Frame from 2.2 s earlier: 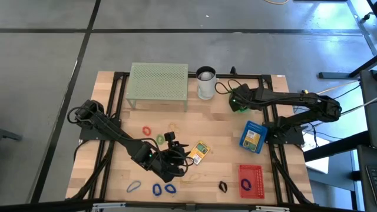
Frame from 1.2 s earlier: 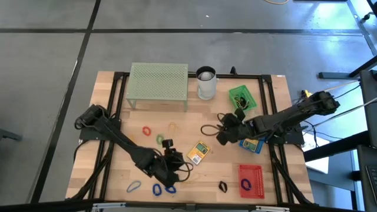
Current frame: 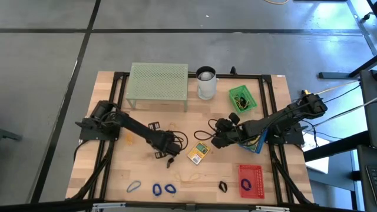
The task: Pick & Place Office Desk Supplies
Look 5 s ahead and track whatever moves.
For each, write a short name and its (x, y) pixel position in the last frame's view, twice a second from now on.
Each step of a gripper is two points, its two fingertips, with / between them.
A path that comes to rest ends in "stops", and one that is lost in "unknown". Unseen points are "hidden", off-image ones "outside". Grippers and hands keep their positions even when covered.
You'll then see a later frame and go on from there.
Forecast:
robot's left gripper: (156, 137)/(157, 141) (158, 140)/(158, 142) (158, 142)/(158, 142) (163, 150)/(163, 150) (168, 158)/(167, 160) (164, 155)/(164, 159) (165, 156)/(164, 159) (165, 159)/(165, 162) (164, 156)/(163, 160) (164, 158)/(164, 158) (176, 144)/(176, 145)

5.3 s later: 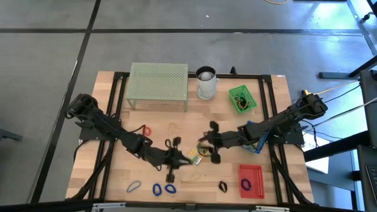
green hair tie: (194, 160) (197, 168) (201, 161) (201, 161) (202, 165) (205, 168) hidden hidden hidden hidden hidden
robot's left gripper: (193, 163)/(193, 164) (195, 172)/(194, 173) (197, 163)/(197, 163) (197, 163)/(197, 163) (197, 162)/(196, 166) (196, 163)/(195, 169) (195, 163)/(194, 169) (195, 159)/(194, 165) (195, 159)/(194, 165) (175, 150)/(176, 156) (147, 132)/(151, 137)
robot's right gripper: (198, 147)/(198, 141) (199, 165)/(196, 158) (201, 169)/(197, 162) (200, 166)/(197, 162) (198, 163)/(198, 162) (215, 184)/(215, 184) (235, 197)/(235, 197) (250, 178)/(251, 177) (248, 178)/(251, 173) (240, 172)/(242, 165) (236, 168)/(239, 161)

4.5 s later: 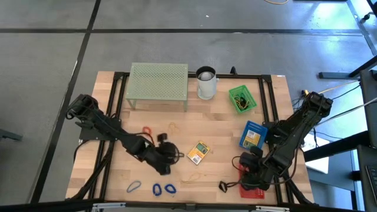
robot's left gripper: (175, 150)/(176, 156) (147, 132)/(151, 137) (145, 129)/(148, 134) (146, 133)/(148, 135) (148, 133)/(148, 134) (146, 132)/(148, 135) (145, 132)/(147, 135) (143, 132)/(145, 135) stops
robot's right gripper: (240, 172)/(242, 165) (236, 168)/(239, 161) (235, 166)/(237, 159) (234, 166)/(236, 159) (234, 166)/(236, 159) (233, 165)/(236, 158) (232, 164)/(235, 156) (232, 163)/(234, 156) (232, 163)/(234, 156) (232, 165)/(234, 157) (231, 167)/(233, 159)

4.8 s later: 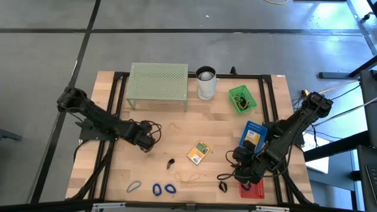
red hair tie: hidden hidden hidden (173, 132) (180, 142) (184, 152) (184, 158) (180, 168) (177, 177) stops
robot's left gripper: (142, 134)/(144, 137) (142, 134)/(146, 138) (145, 136)/(146, 138) (161, 136)/(162, 136) (187, 147)/(187, 147) (187, 159)/(187, 159) (186, 162)/(186, 162) (174, 184)/(173, 185) (181, 180)/(181, 181) stops
robot's right gripper: (231, 165)/(234, 158) (231, 167)/(233, 159) (230, 168)/(232, 161) (229, 168)/(232, 161) (229, 168)/(232, 161) (227, 166)/(230, 159) (214, 145)/(218, 139) (197, 163)/(196, 153) (198, 175)/(194, 165) (188, 177)/(184, 167) (180, 181)/(175, 171)

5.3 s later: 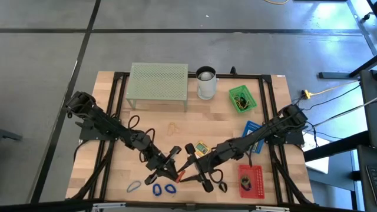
red hair tie: (180, 176) (184, 177) (201, 171) (222, 167) hidden hidden hidden hidden hidden hidden hidden
robot's left gripper: (180, 181)/(179, 182) (180, 181)/(178, 183) (191, 162)/(189, 168) (192, 149)/(192, 155) (189, 138)/(190, 143) (185, 142)/(186, 147) (149, 143)/(151, 148) (127, 136)/(134, 139) (128, 137)/(134, 140) (132, 140)/(134, 142) (141, 143)/(142, 143)
robot's right gripper: (179, 181)/(176, 173) (178, 178)/(177, 177) (196, 170)/(196, 169) (237, 190)/(237, 189) (251, 179)/(252, 178) (249, 180)/(253, 175) (246, 180)/(251, 172) (242, 177)/(247, 169) stops

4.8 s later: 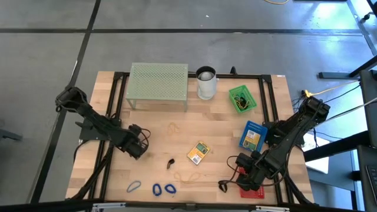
yellow hair tie: hidden hidden (180, 157) (186, 161) (188, 173) (188, 172) (190, 170) (192, 169) (193, 165) (199, 159) (214, 161)
robot's left gripper: (136, 141)/(136, 141) (154, 145)/(154, 145) (180, 160)/(179, 161) (186, 165)/(185, 166) (184, 178)/(184, 179) (185, 176)/(185, 177) (187, 174)/(186, 174) (190, 167)/(189, 168) (190, 165)/(189, 169) (192, 150)/(192, 158) (192, 148)/(192, 156)
robot's right gripper: (240, 177)/(245, 169) (243, 180)/(248, 172) (231, 184)/(233, 174) (208, 172)/(209, 160) (200, 174)/(198, 161) (196, 173)/(193, 160) (193, 176)/(189, 163) (191, 171)/(190, 167) (190, 168)/(190, 166) (192, 156)/(192, 154) (216, 176)/(216, 175)

